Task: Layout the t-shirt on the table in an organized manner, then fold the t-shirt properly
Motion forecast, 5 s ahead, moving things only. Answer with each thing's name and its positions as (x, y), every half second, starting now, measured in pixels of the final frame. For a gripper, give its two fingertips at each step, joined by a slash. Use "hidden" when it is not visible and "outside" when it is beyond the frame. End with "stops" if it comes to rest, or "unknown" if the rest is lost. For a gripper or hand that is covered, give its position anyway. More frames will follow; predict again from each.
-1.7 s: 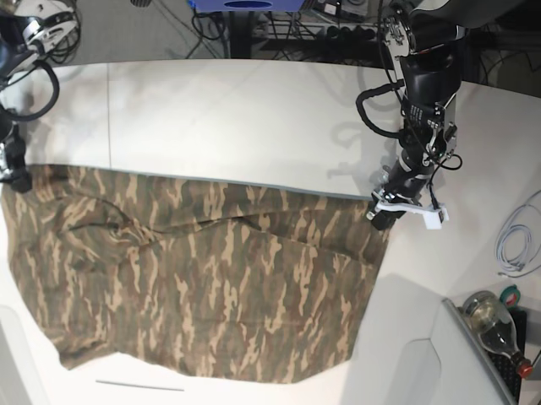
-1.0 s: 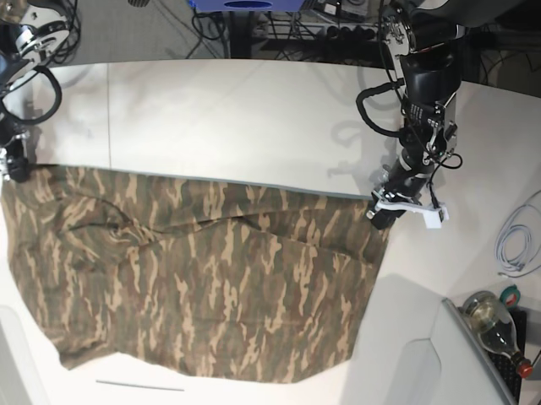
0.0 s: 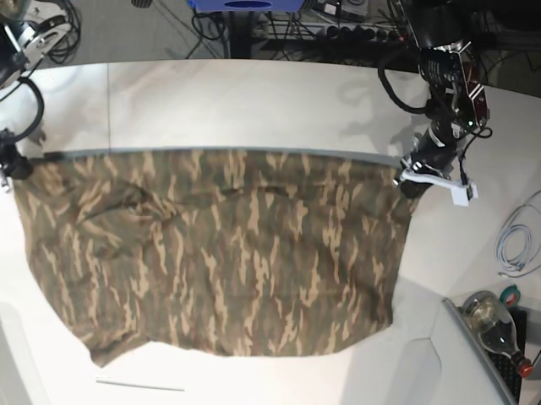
camouflage t-shirt: (211, 251) (216, 262) (220, 273) (224, 283) (227, 249) (230, 220) (229, 211) (228, 205) (228, 200) (229, 195) (230, 194)
robot's left gripper: (409, 193)/(407, 195) (410, 175)/(408, 176) (437, 270)/(435, 272) (431, 274)/(429, 276) (434, 167)/(433, 168) (433, 133)/(432, 134) (432, 123)/(430, 124) (432, 122)/(430, 124) (433, 115)/(431, 116) (434, 114)/(431, 115) (505, 93)/(485, 118)
robot's right gripper: (20, 182)/(20, 182) (26, 169)/(26, 169) (4, 251)/(4, 251) (6, 258)/(6, 258) (32, 168)/(31, 167) (33, 133)/(32, 133) (30, 118)/(30, 117) (30, 117)/(30, 117) (30, 109)/(30, 109) (38, 109)/(34, 97) outside

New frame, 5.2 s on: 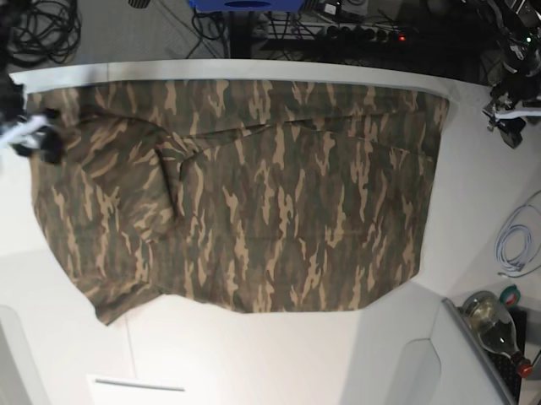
robot's left gripper: (526, 124)/(508, 143) (438, 130)/(438, 130) (440, 124)/(440, 124) (439, 122)/(439, 122) (438, 119)/(438, 119) (438, 119)/(438, 119) (439, 124)/(439, 124) (439, 123)/(439, 123) (439, 123)/(439, 123) (439, 123)/(439, 123) (446, 141)/(445, 141)
robot's right gripper: (52, 164)/(29, 157) (162, 141)/(141, 155) (190, 156)/(170, 170) (192, 157)/(174, 169) (182, 167)/(181, 168) (164, 181)/(164, 181) (177, 172)/(156, 182) (184, 163)/(167, 171) (184, 165)/(171, 171) (176, 171)/(175, 172) (177, 168)/(175, 168)

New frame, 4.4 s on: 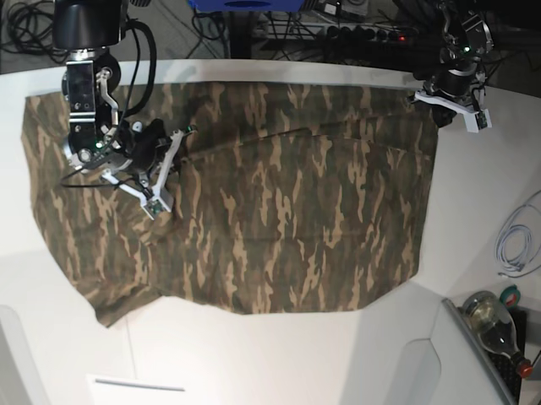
robot's left gripper: (439, 123)/(439, 123) (448, 142)/(448, 142) (447, 162)/(423, 165) (440, 163)/(417, 167) (431, 164)/(423, 166) (427, 165)/(426, 165) (429, 167)/(429, 167) (432, 183)/(432, 183) (428, 138)/(428, 138) (415, 125)/(414, 125) (413, 123)/(413, 123)
robot's right gripper: (176, 172)/(175, 173) (177, 168)/(175, 168) (177, 167)/(175, 168) (177, 167)/(175, 168) (177, 167)/(175, 168) (177, 167)/(175, 168) (177, 167)/(175, 168) (177, 167)/(175, 168) (182, 167)/(156, 178) (85, 141)/(72, 140) (64, 133)/(63, 133)

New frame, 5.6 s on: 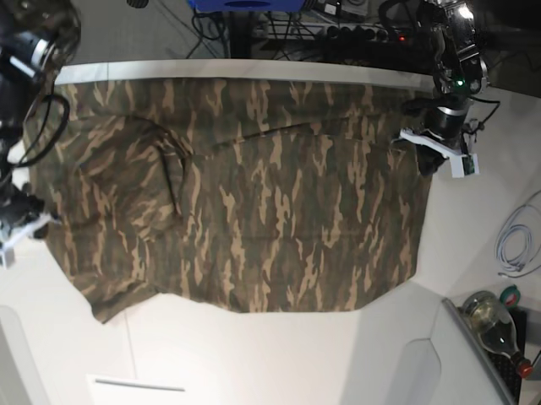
camouflage t-shirt: (228, 193) (228, 193) (227, 193) (235, 192) (243, 191) stops
robot's left gripper: (423, 172)/(423, 172) (428, 163)/(428, 163) (449, 157)/(448, 157) (448, 157)/(448, 157) (448, 157)/(448, 158) (450, 156)/(450, 157) (452, 151)/(452, 151) (456, 158)/(456, 158) (460, 213)/(453, 216) (435, 224)/(412, 234) (410, 226)/(404, 229)
robot's right gripper: (41, 240)/(38, 239) (50, 250)/(26, 237) (43, 235)/(42, 234) (73, 207)/(71, 207) (96, 185)/(73, 186) (82, 236)/(66, 228) (92, 239)/(76, 230) (81, 243)/(80, 243) (64, 257)/(63, 257) (88, 249)/(87, 249) (88, 249)/(87, 249)

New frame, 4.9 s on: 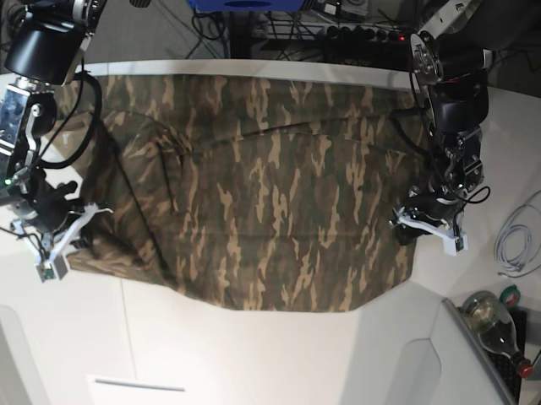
camouflage t-shirt: (243, 188) (243, 186) (245, 178) (240, 179) (237, 180) (240, 176) (241, 175) (241, 175) (241, 175) (240, 178) (236, 185)
robot's left gripper: (419, 226)/(399, 233) (404, 220)/(403, 220) (418, 214)/(417, 214) (424, 216)/(422, 216) (392, 187)/(391, 187) (404, 162)/(403, 162) (457, 186)/(431, 185) (445, 228)/(424, 235) (425, 238)/(405, 247) (412, 247)/(411, 248) (398, 307)/(396, 307)
robot's right gripper: (88, 249)/(87, 249) (88, 248)/(87, 248) (92, 241)/(91, 241) (95, 242)/(95, 242) (95, 240)/(95, 240) (97, 240)/(96, 240) (96, 236)/(96, 236) (96, 236)/(95, 236) (97, 236)/(96, 236) (96, 246)/(96, 246) (78, 283)/(77, 283)

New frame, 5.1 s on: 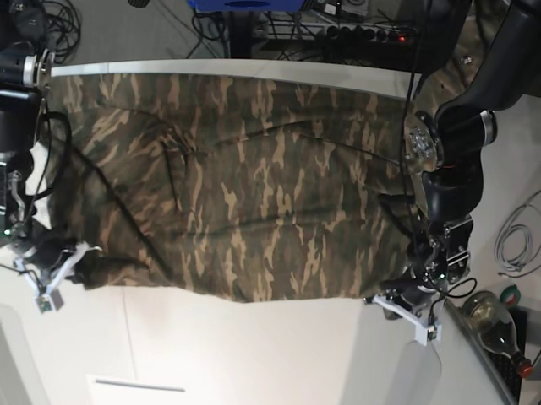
camouflage t-shirt: (235, 186) (230, 190) (224, 194) (220, 195) (221, 180) (219, 169) (217, 164) (216, 158) (216, 154) (215, 152) (213, 148)
robot's left gripper: (392, 313)/(390, 313) (391, 337)/(389, 338) (392, 349)/(390, 349) (379, 321)/(377, 321) (397, 275)/(395, 275) (412, 247)/(410, 247) (411, 231)/(409, 231) (412, 227)/(410, 227) (410, 211)/(408, 211) (411, 201)/(410, 200) (410, 197)/(408, 197)
robot's right gripper: (84, 285)/(84, 285) (78, 294)/(77, 294) (57, 312)/(56, 312) (56, 277)/(55, 277) (35, 252)/(35, 252) (27, 231)/(27, 231) (39, 204)/(39, 204) (33, 186)/(32, 186) (34, 173)/(33, 173) (41, 153)/(40, 153) (37, 140)/(37, 140)

